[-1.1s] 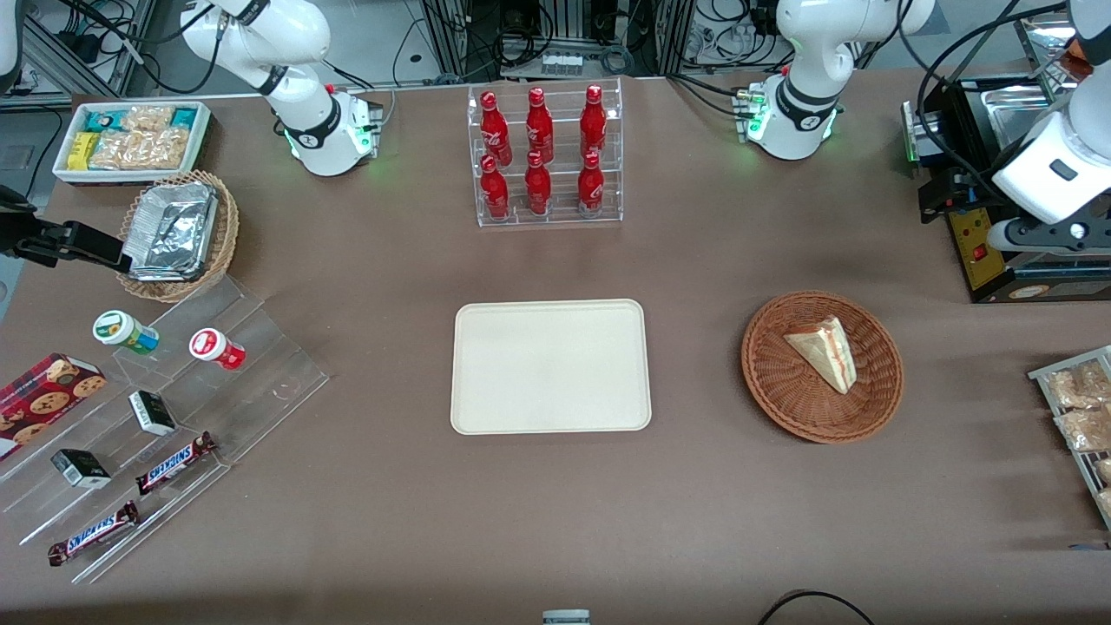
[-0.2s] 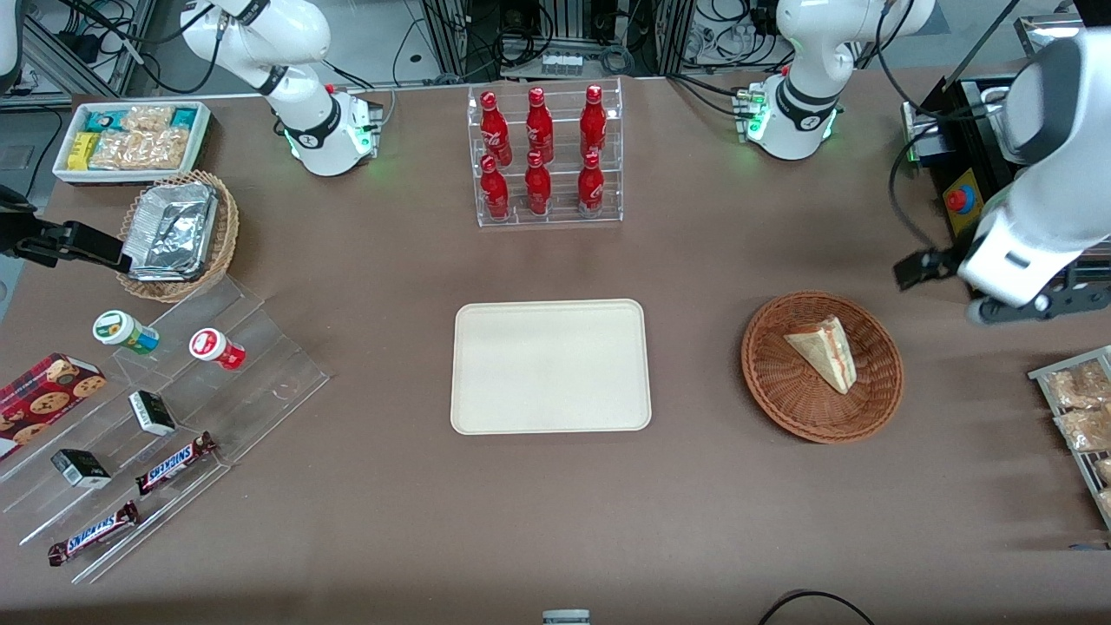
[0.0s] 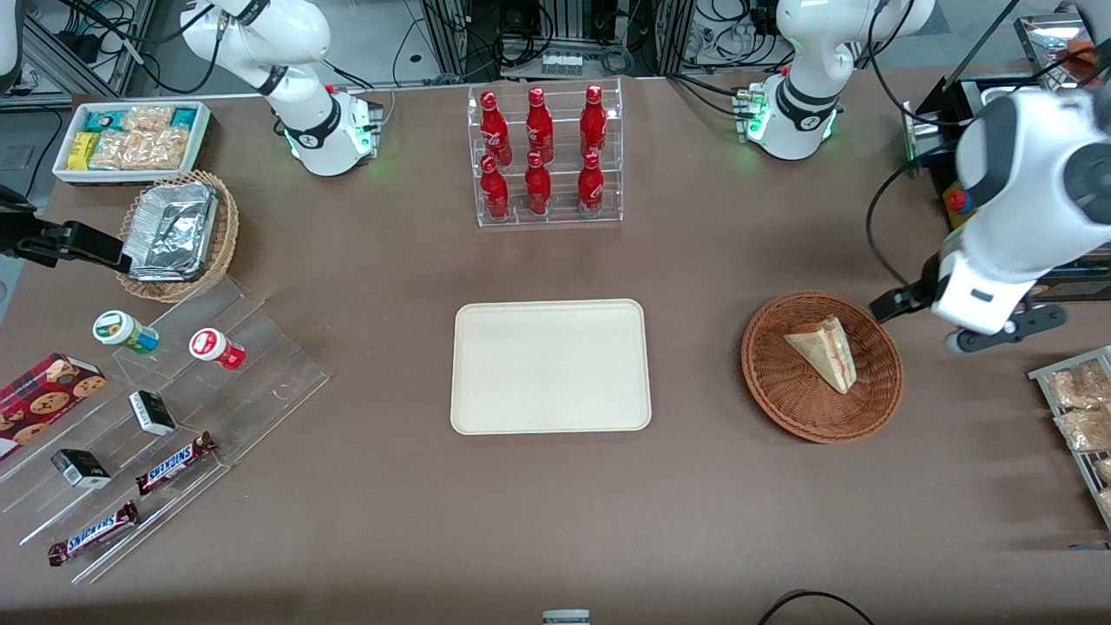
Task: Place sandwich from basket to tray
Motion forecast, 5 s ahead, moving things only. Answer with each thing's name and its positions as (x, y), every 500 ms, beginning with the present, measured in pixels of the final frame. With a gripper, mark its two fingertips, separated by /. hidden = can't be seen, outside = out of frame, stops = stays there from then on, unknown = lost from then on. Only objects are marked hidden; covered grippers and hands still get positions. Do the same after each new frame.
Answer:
triangular sandwich: (825, 352) (825, 352) (825, 352) (821, 350) (809, 344) (795, 338) (671, 334) (618, 339) (577, 346) (545, 351) (545, 351)
gripper: (880, 318)/(936, 300) (838, 348)/(872, 316) (808, 351)/(838, 320) (806, 352)/(834, 324) (818, 348)/(828, 339) (782, 309)/(791, 304) (661, 298)/(670, 296) (559, 317)/(568, 316) (540, 324)/(548, 323) (534, 334)/(555, 331) (556, 322)/(609, 308)

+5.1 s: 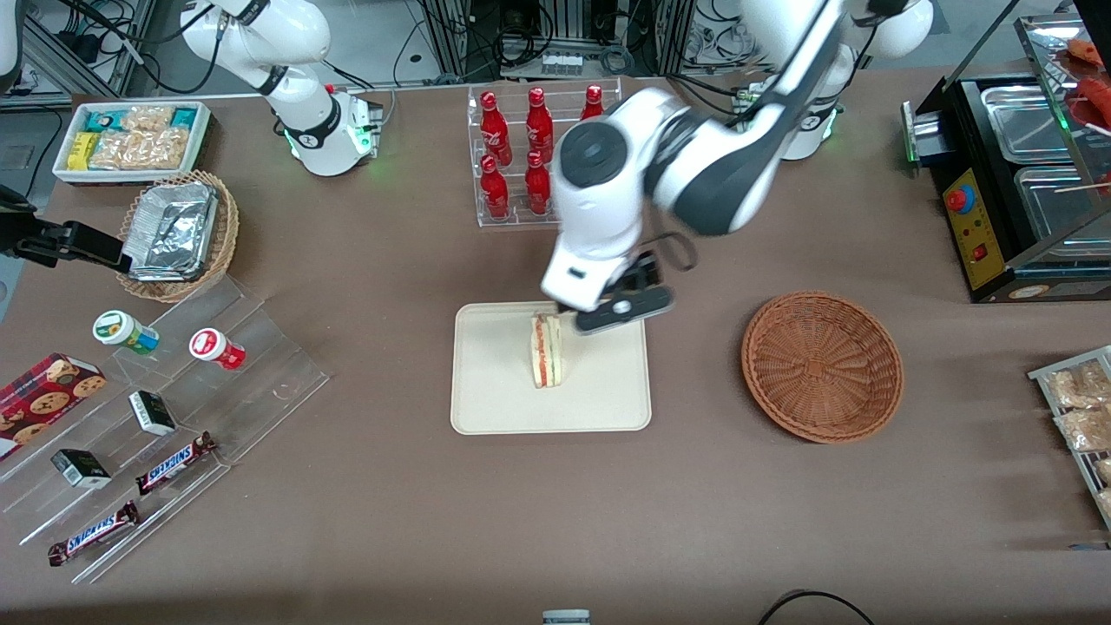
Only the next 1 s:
gripper: (582, 313)/(637, 296) (735, 278)/(801, 266) (906, 238)/(977, 238)

